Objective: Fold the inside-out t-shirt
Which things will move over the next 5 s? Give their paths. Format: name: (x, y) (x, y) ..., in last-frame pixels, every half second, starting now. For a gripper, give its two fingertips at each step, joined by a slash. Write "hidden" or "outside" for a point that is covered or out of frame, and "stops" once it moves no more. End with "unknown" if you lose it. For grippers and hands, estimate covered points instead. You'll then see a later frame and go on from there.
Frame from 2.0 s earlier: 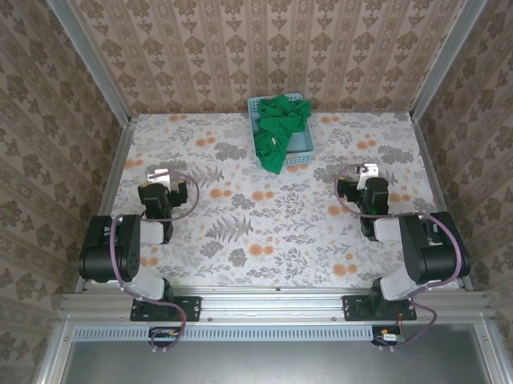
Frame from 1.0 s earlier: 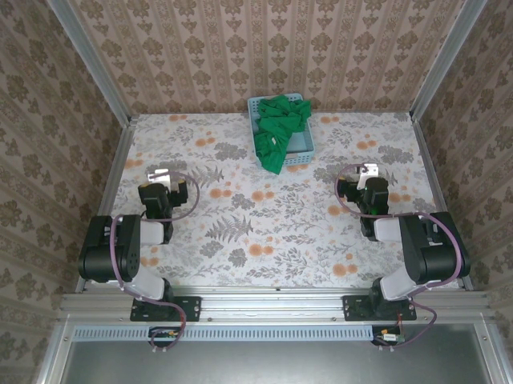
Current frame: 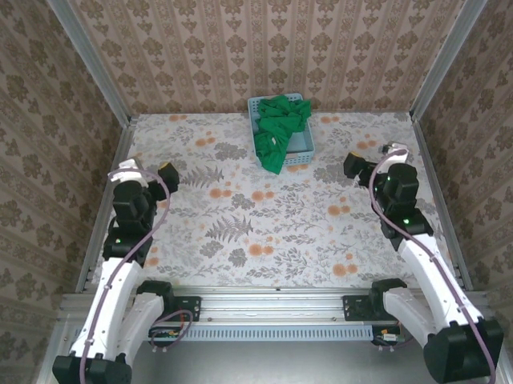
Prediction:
green t-shirt: (279, 129) (279, 129) (279, 129) (279, 129) (290, 130) (323, 133) (366, 139) (358, 148) (299, 165) (274, 186) (272, 210)
light blue plastic basket: (281, 131) (281, 131) (281, 131) (281, 131) (292, 133) (325, 138) (366, 143) (383, 145) stops
robot's left gripper: (137, 177)/(166, 165) (160, 197)/(182, 183) (180, 197)/(205, 188) (183, 197)/(207, 189) (184, 197)/(208, 189) (187, 197)/(211, 190) (187, 196)/(213, 189) (182, 194)/(209, 187) (174, 198)/(201, 191) (179, 203)/(206, 196) (214, 221)/(240, 221)
robot's right gripper: (353, 153)/(383, 159) (323, 145)/(349, 152) (275, 135)/(302, 135) (266, 131)/(291, 130) (287, 142)/(291, 143) (343, 156)/(345, 157) (385, 161)/(386, 163) (380, 118)/(382, 119) (304, 120)/(308, 119) (279, 184)/(298, 177) (295, 211)/(318, 208)

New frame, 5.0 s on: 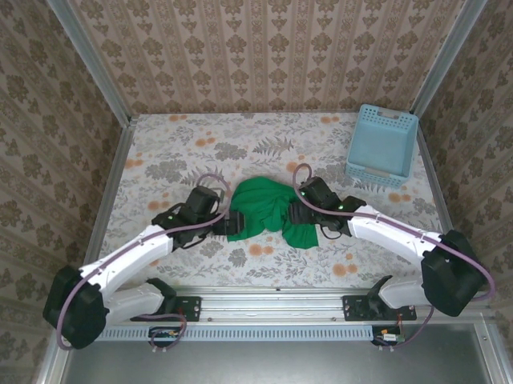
green t-shirt: (272, 210) (272, 210) (272, 206) (274, 198) (273, 163) (272, 132) (274, 164) (289, 190) (287, 191) (275, 193) (273, 192)
robot's left gripper: (214, 221)/(239, 221) (231, 218)/(244, 219) (212, 193)/(213, 193) (181, 152)/(181, 152) (192, 134)/(193, 134) (177, 55)/(178, 55) (195, 186)/(204, 185) (210, 188)/(225, 184) (221, 195)/(232, 192) (212, 166)/(222, 163) (217, 172)/(229, 168)
robot's right gripper: (295, 211)/(318, 208) (296, 221)/(314, 222) (322, 202)/(322, 202) (347, 155)/(348, 154) (340, 141)/(341, 141) (356, 100)/(357, 100) (305, 225)/(313, 222) (317, 194)/(340, 194) (313, 222)/(332, 223) (253, 240)/(271, 237) (324, 216)/(343, 220)

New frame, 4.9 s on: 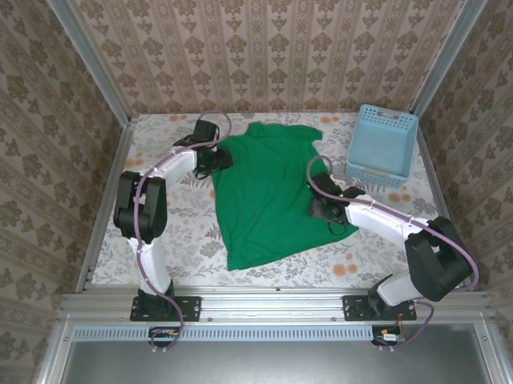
green t-shirt: (274, 193) (270, 188) (269, 185) stops
robot's left gripper: (217, 167)/(228, 163) (223, 165)/(234, 162) (211, 178)/(227, 175) (219, 230)/(237, 231) (242, 236)/(262, 247) (238, 235)/(253, 245) (244, 237)/(250, 240) (248, 236)/(249, 237) (251, 229)/(252, 230) (249, 229)/(249, 229) (248, 211)/(248, 211)
robot's right gripper: (315, 209)/(335, 213) (303, 236)/(321, 238) (310, 219)/(328, 222) (304, 236)/(317, 236) (317, 228)/(334, 231) (325, 227)/(342, 232) (325, 229)/(342, 233) (323, 231)/(340, 235) (319, 230)/(336, 234) (310, 232)/(327, 235) (283, 235)/(299, 232)

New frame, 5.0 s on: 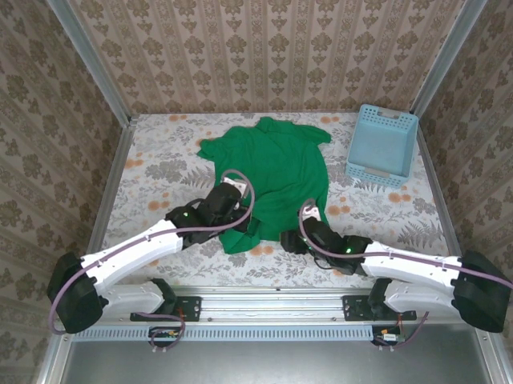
green t-shirt: (269, 182) (270, 180) (270, 178) (271, 176) (271, 176) (271, 176) (270, 174) (268, 173) stops
robot's left gripper: (248, 212)/(248, 212) (251, 196)/(251, 196) (245, 194)/(245, 194) (236, 195)/(237, 195) (228, 197)/(228, 197) (234, 191)/(234, 191) (257, 175)/(257, 175) (237, 164)/(237, 164) (246, 168)/(247, 168) (258, 161)/(258, 161) (236, 150)/(242, 153)
robot's right gripper: (284, 235)/(300, 232) (253, 238)/(267, 230) (249, 228)/(263, 220) (258, 220)/(272, 212) (266, 224)/(283, 214) (268, 212)/(286, 202) (249, 198)/(268, 191) (259, 188)/(280, 187) (257, 183)/(282, 183) (260, 174)/(286, 177) (265, 174)/(283, 176)

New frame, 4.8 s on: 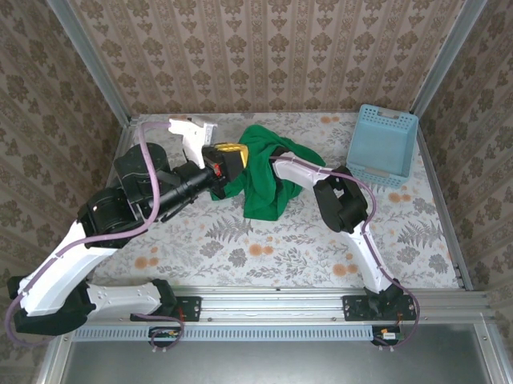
green t-shirt: (266, 170) (266, 170) (266, 170) (264, 171) (265, 171) (262, 168) (256, 174) (250, 187) (255, 206) (256, 214) (261, 220)
robot's left gripper: (246, 150)/(246, 150) (239, 182)/(256, 190) (247, 192)/(272, 202) (258, 183)/(275, 189) (258, 184)/(259, 185) (258, 183)/(258, 183) (255, 174)/(255, 174) (190, 145)/(191, 145) (200, 181)/(201, 181) (209, 198)/(210, 198) (195, 201)/(196, 201)
robot's right gripper: (264, 174)/(287, 176) (263, 175)/(282, 176) (256, 176)/(275, 178) (254, 177)/(273, 179) (260, 176)/(279, 179) (264, 173)/(284, 174) (271, 175)/(273, 175) (263, 207)/(264, 207) (257, 209)/(257, 209) (270, 196)/(271, 196) (304, 200)/(305, 200)

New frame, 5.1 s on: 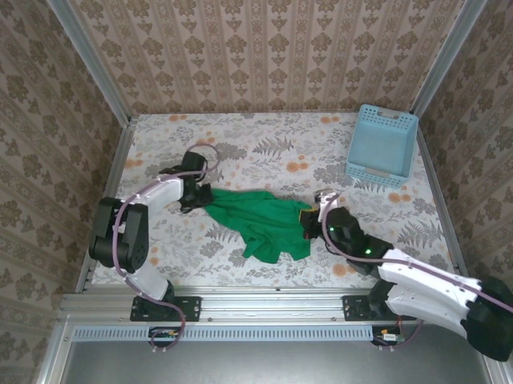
green t-shirt: (263, 222) (266, 223) (266, 223) (269, 180) (263, 198) (265, 224) (263, 225) (261, 225) (259, 226) (254, 226) (248, 226)
robot's left gripper: (203, 203)/(203, 203) (214, 206)/(214, 206) (213, 205)/(214, 205) (213, 175)/(214, 175) (208, 182)/(212, 180) (221, 209)/(238, 207) (247, 232)/(263, 232) (251, 227)/(252, 227) (219, 189)/(219, 189) (229, 173)/(229, 173) (233, 172)/(233, 172)
robot's right gripper: (302, 210)/(302, 210) (290, 196)/(307, 194) (274, 208)/(283, 206) (280, 171)/(280, 170) (263, 216)/(264, 215) (273, 208)/(292, 202) (278, 225)/(292, 223) (284, 222)/(284, 222) (292, 221)/(292, 221) (294, 218)/(308, 217) (263, 221)/(279, 214)

